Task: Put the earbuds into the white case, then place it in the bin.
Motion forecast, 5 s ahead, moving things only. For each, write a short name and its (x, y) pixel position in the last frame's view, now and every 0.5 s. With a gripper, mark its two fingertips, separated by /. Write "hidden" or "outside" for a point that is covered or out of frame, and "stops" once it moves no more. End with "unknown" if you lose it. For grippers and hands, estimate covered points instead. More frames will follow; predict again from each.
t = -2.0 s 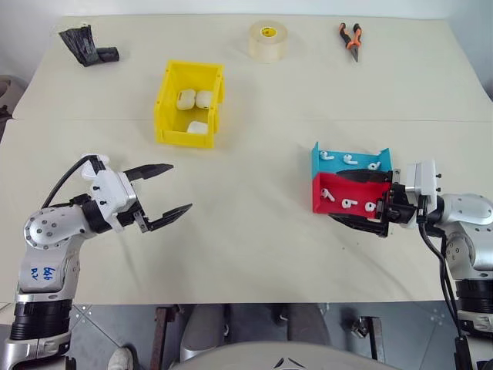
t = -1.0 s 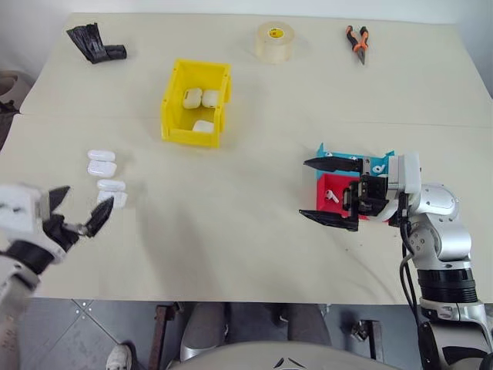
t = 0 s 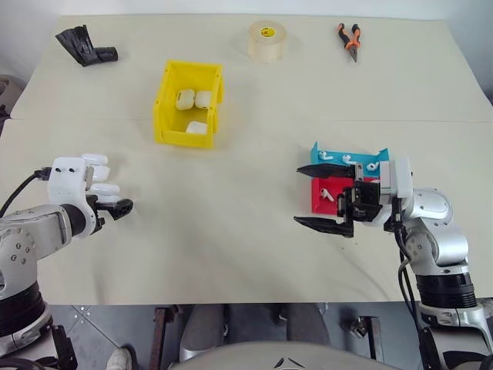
white earbud charging case: (105, 197) (159, 188) (226, 178) (296, 167) (301, 186) (300, 190) (299, 189) (299, 190) (298, 190) (296, 186) (293, 183)
white earbud: hidden hidden hidden (377, 209) (377, 209) (379, 205) (379, 205) (379, 205) (377, 203) (365, 186) (340, 163)
left gripper: (89, 197)/(132, 203) (147, 184)/(182, 199) (218, 166)/(245, 194) (288, 150)/(310, 189) (299, 165)/(314, 209) (297, 170)/(312, 214) (296, 169)/(311, 213) (296, 171)/(311, 214) (295, 170)/(311, 214) (293, 166)/(308, 210) (290, 167)/(304, 207)
right gripper: (297, 170)/(293, 218) (330, 172)/(320, 218) (371, 176)/(355, 218) (421, 191)/(396, 228) (387, 188)/(374, 227) (370, 181)/(367, 218) (368, 193)/(369, 218) (373, 194)/(375, 215) (372, 197)/(373, 210) (363, 179)/(361, 191) (338, 156)/(333, 168)

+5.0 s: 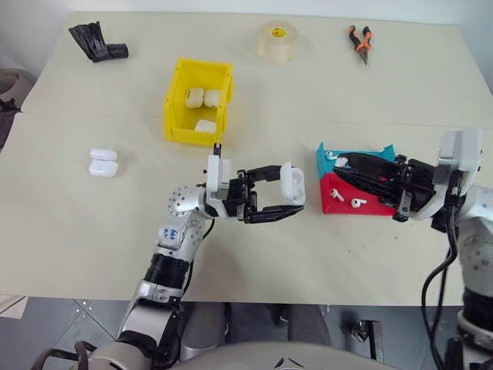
white earbud charging case: (293, 183) (295, 176) (296, 177) (296, 173) (295, 168) (292, 177) (289, 186) stops
white earbud: (340, 163) (305, 161) (304, 162) (302, 161) (300, 160) (296, 168) (292, 177) (294, 174) stops
left gripper: (290, 167)/(304, 207) (292, 161)/(306, 201) (293, 163)/(306, 202) (292, 159)/(306, 198) (290, 155)/(307, 193) (288, 162)/(304, 201) (286, 168)/(300, 209) (288, 165)/(302, 206) stops
right gripper: (338, 156)/(333, 168) (303, 152)/(297, 165) (302, 152)/(296, 168) (304, 151)/(294, 183) (319, 149)/(306, 192) (342, 137)/(330, 177) (365, 126)/(355, 161) (348, 137)/(345, 169) (344, 150)/(344, 164) stops

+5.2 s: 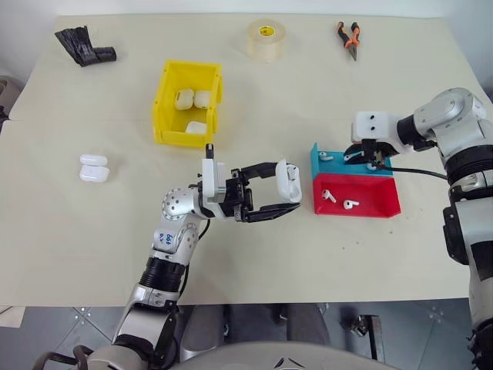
white earbud charging case: (288, 182) (293, 170) (297, 158) (300, 154) (302, 154) (292, 159) (276, 167) (280, 189) (284, 191) (256, 160) (210, 112)
white earbud: (291, 172) (296, 160) (301, 149) (304, 145) (306, 145) (297, 151) (281, 159) hidden hidden hidden hidden
white earbud: (349, 158) (344, 145) (333, 136) (319, 141) (311, 153) (299, 163) (283, 174) hidden hidden hidden hidden
left gripper: (285, 163)/(300, 204) (289, 153)/(304, 193) (294, 143)/(310, 181) (296, 140)/(313, 176) (298, 141)/(314, 177) (290, 146)/(304, 181) (274, 153)/(285, 188) (280, 173)/(286, 208) (284, 174)/(289, 210) (253, 147)/(263, 174) (202, 106)/(223, 119)
right gripper: (344, 153)/(345, 163) (341, 138)/(341, 146) (332, 128)/(331, 134) (319, 132)/(318, 138) (313, 143)/(311, 149) (319, 158)/(315, 166) (333, 173)/(327, 186) (302, 184)/(299, 192) (302, 185)/(300, 190) (323, 176)/(316, 190) (334, 159)/(318, 189)

